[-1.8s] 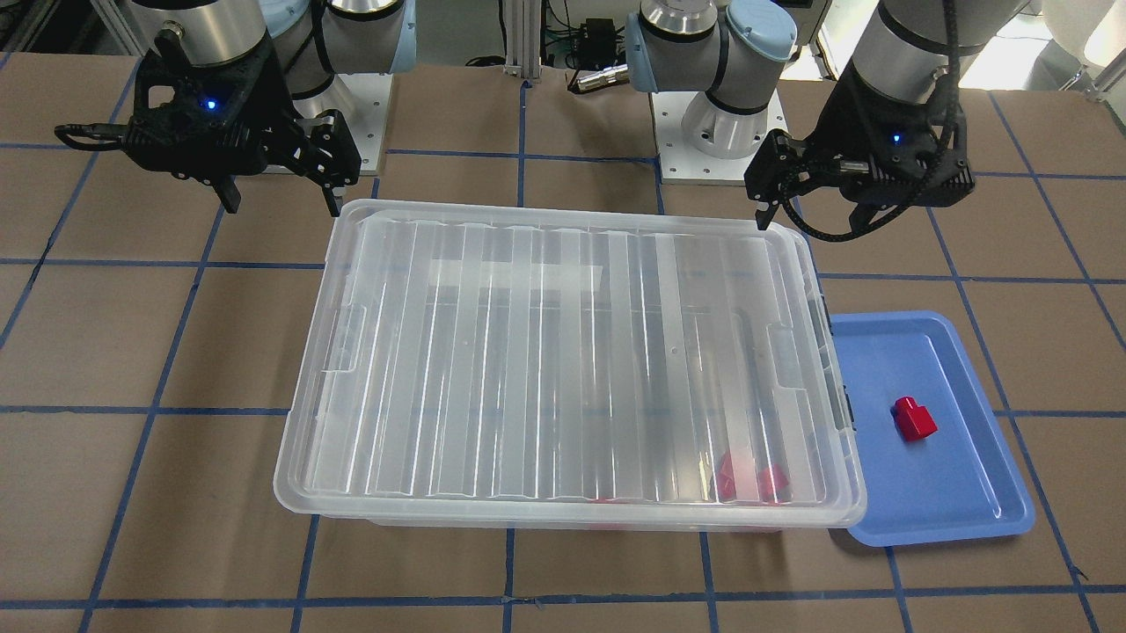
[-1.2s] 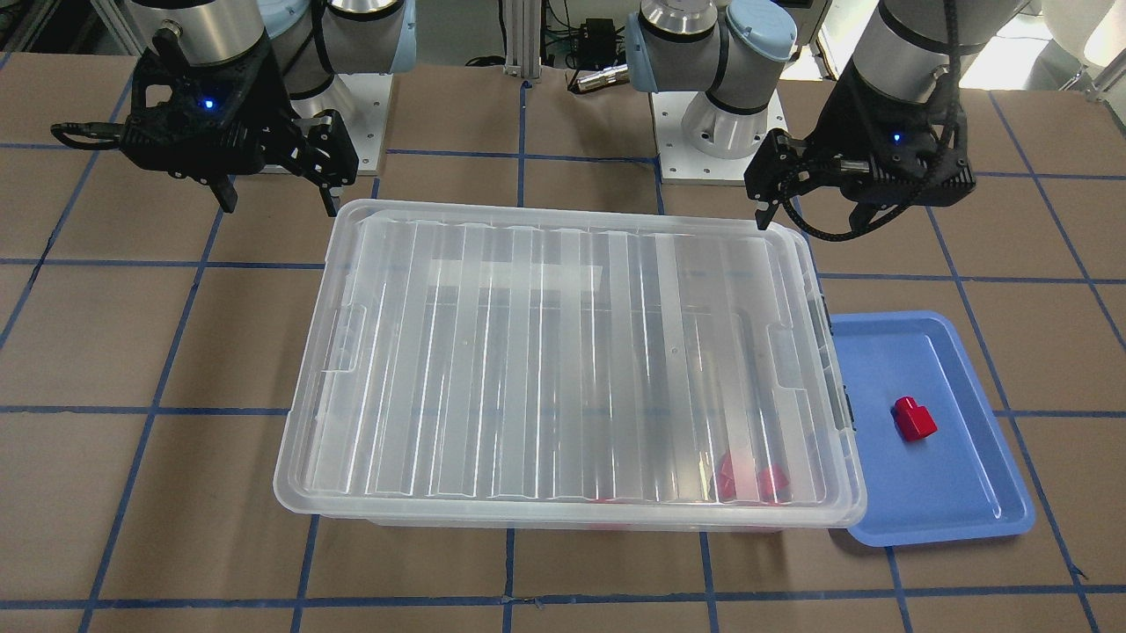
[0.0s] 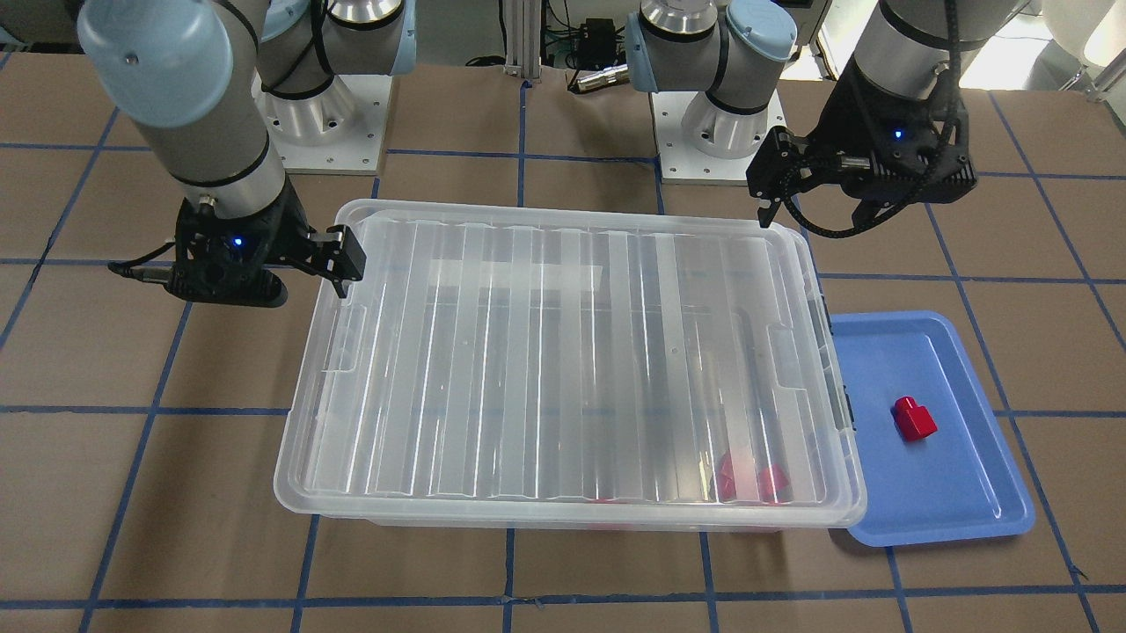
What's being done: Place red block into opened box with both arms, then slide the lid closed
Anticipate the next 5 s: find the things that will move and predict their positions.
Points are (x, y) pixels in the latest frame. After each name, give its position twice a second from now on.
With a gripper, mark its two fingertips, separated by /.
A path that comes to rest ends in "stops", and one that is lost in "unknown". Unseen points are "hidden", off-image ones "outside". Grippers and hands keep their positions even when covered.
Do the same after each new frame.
clear plastic lid: (570, 357) (551, 357) (500, 356) (445, 354) (416, 352) (399, 351) (385, 350) stops
red block: (913, 418) (913, 418) (913, 418) (913, 418) (913, 418) (913, 418) (914, 418) (922, 417) (911, 392) (862, 370) (767, 362)
robot's left gripper: (858, 228)/(772, 224) (922, 256)/(840, 255) (973, 313)/(903, 311) (965, 384)/(904, 386) (952, 416)/(895, 421) (941, 419)/(887, 425) (933, 419)/(886, 426) (924, 421)/(902, 424) (953, 399)/(929, 400) (845, 359)/(817, 357) (756, 353)/(730, 353)
robot's right gripper: (344, 323)/(264, 317) (330, 343)/(253, 335) (275, 347)/(194, 338) (214, 339)/(131, 328) (183, 335)/(100, 321) (155, 332)/(70, 320) (150, 331)/(64, 320) (169, 289)/(75, 282) (272, 236)/(170, 235) (312, 186)/(217, 184) (316, 175)/(222, 174)

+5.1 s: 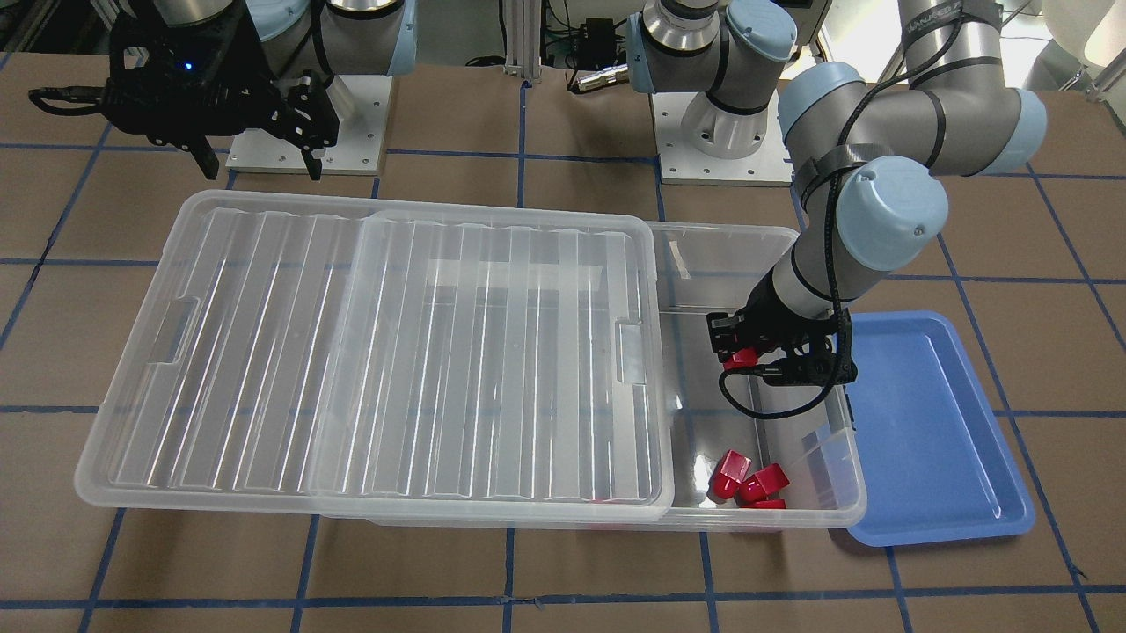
clear plastic lid: (385, 350) (385, 350) (385, 350) (385, 350) (385, 350) (385, 350) (385, 350) (385, 350) (385, 350) (419, 353) (482, 355)
red block: (742, 360) (723, 363) (709, 366) stops
robot's left gripper: (747, 354)/(722, 355) (723, 355)/(701, 356) (716, 361)/(694, 363) (732, 369)/(688, 372) (774, 345)/(707, 348) (808, 273)/(731, 274) (802, 255)/(722, 254) (810, 247)/(729, 247) stops
robot's right gripper: (315, 175)/(221, 174) (309, 177)/(215, 174) (307, 175)/(213, 171) (307, 176)/(213, 172) (262, 191)/(165, 186) (127, 206)/(29, 202) (96, 252)/(5, 251) (134, 285)/(54, 284) (147, 292)/(69, 292) (180, 297)/(104, 298) (243, 304)/(167, 304)

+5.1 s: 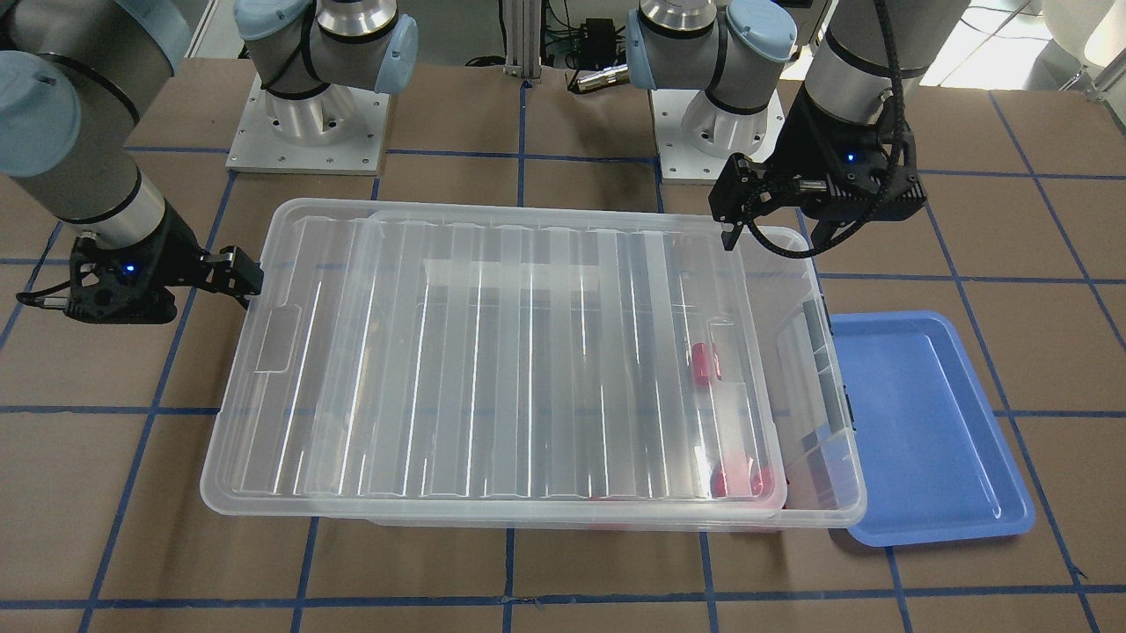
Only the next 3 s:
clear plastic lid: (500, 355) (522, 356) (545, 356) (567, 357) stops
robot's right gripper: (260, 304)/(185, 303) (303, 303)/(230, 303) (306, 304)/(231, 304) (301, 278)/(212, 278) (332, 225)/(237, 216) stops

